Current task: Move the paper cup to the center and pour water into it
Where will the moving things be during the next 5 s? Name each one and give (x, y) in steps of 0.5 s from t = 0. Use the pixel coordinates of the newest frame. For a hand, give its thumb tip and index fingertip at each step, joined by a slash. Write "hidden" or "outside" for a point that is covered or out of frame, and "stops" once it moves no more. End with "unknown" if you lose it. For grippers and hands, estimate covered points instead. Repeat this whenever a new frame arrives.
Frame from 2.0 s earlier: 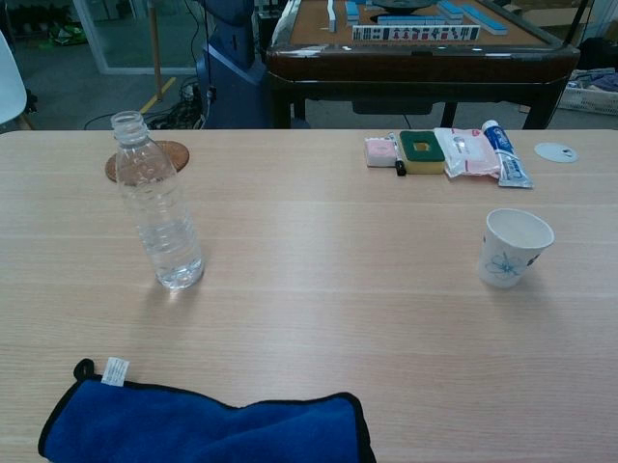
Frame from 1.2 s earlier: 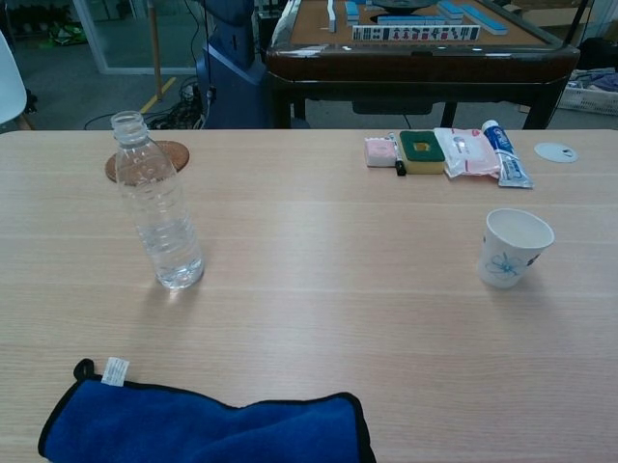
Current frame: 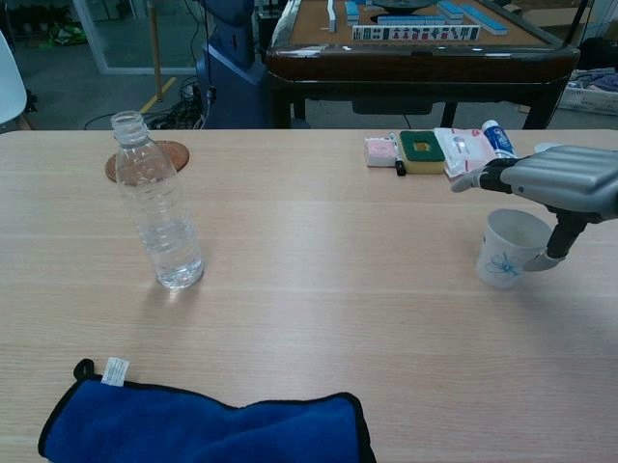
white paper cup with flower print: (512, 248) (514, 252) (492, 236) (429, 217) (378, 212) (339, 216) (309, 226) (294, 233) stops
right robot hand: (524, 268)/(453, 189) (511, 277)/(467, 230) (479, 256)/(447, 216) (416, 238)/(388, 194) (365, 233)/(341, 188) (327, 237)/(302, 192) (297, 246)/(273, 202) (284, 255)/(259, 213) (297, 256)/(248, 188) (362, 229)/(300, 144) (511, 198)/(444, 103)

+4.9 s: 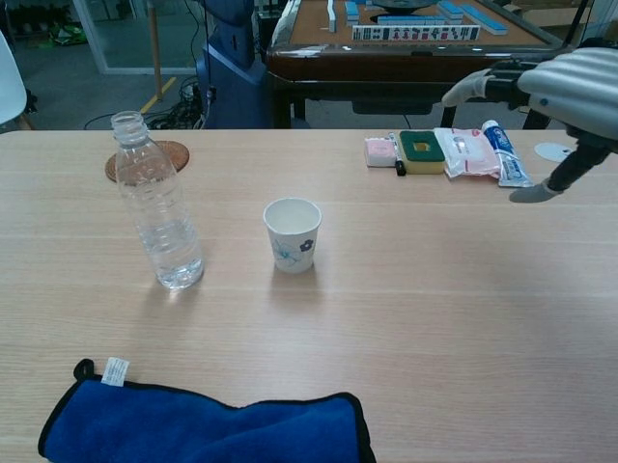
left robot hand: outside outside (1, 251)/(27, 156) (53, 244)/(76, 155) (104, 236)/(122, 155) (141, 229)/(154, 154) (164, 230)/(168, 157) (181, 233)/(178, 170) (188, 233)/(182, 184) (191, 234)/(181, 194) (191, 225)/(177, 190)

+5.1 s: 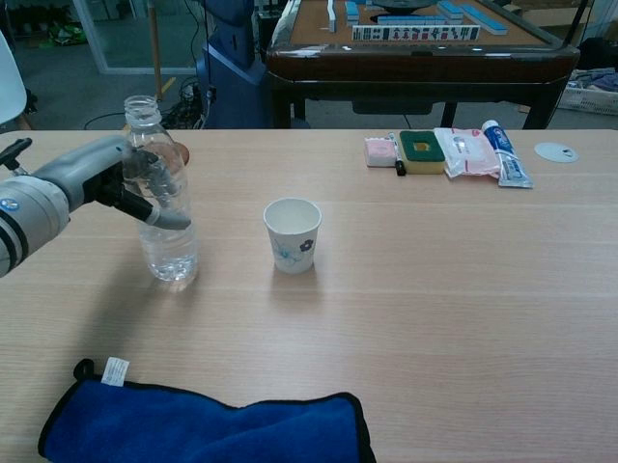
clear plastic water bottle: (160, 192) (138, 178) (149, 173) (167, 182) (174, 187) (174, 192) (166, 194) (155, 197) (159, 199) (157, 195) (157, 190)
left robot hand: (190, 223)/(177, 188) (160, 214)/(151, 173) (166, 212)/(159, 168) (179, 220)/(176, 173) (179, 222)/(180, 176) (172, 226)/(178, 179) (158, 229)/(170, 181) (143, 233)/(159, 183) (146, 235)/(163, 185) (143, 231)/(162, 181) (140, 226)/(162, 177)

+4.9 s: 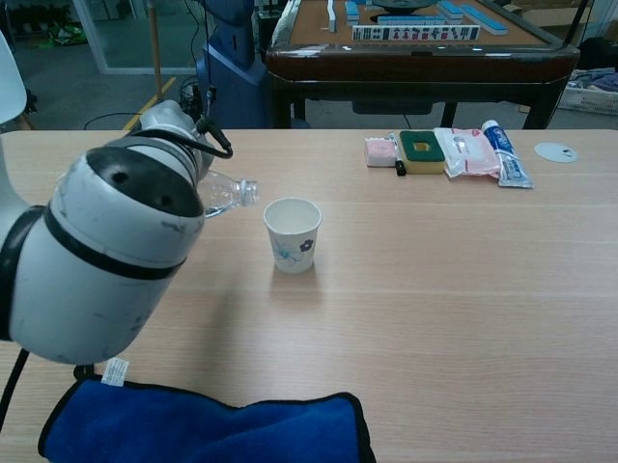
clear plastic water bottle: (157, 191) (155, 186) (157, 180) (161, 177) (170, 180) (188, 196) (189, 193) (161, 172) (127, 159) (101, 156) (95, 172)
left robot hand: (141, 228)/(162, 177) (138, 222)/(161, 173) (140, 215)/(163, 166) (145, 213)/(167, 163) (155, 217)/(175, 166) (179, 231)/(192, 181) (191, 227)/(196, 180) (177, 208)/(169, 165) (153, 192)/(135, 155) (132, 187)/(111, 156) (127, 200)/(105, 172)

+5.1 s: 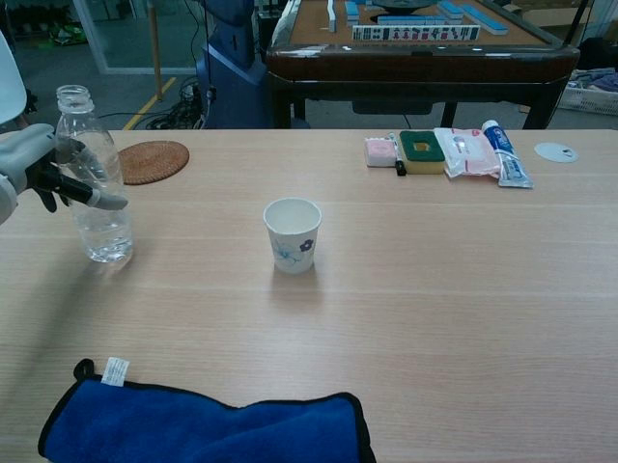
clear plastic water bottle: (95, 176) (94, 182) (92, 185) (90, 186) (87, 187) (83, 189) (81, 193) stops
left robot hand: (127, 204)/(104, 176) (127, 207)/(104, 181) (125, 210)/(102, 182) (120, 212)/(96, 173) (114, 215)/(84, 168) (109, 216)/(79, 154) (106, 222)/(79, 159) (102, 231)/(78, 170) (87, 243)/(66, 176) (48, 247)/(33, 174) outside

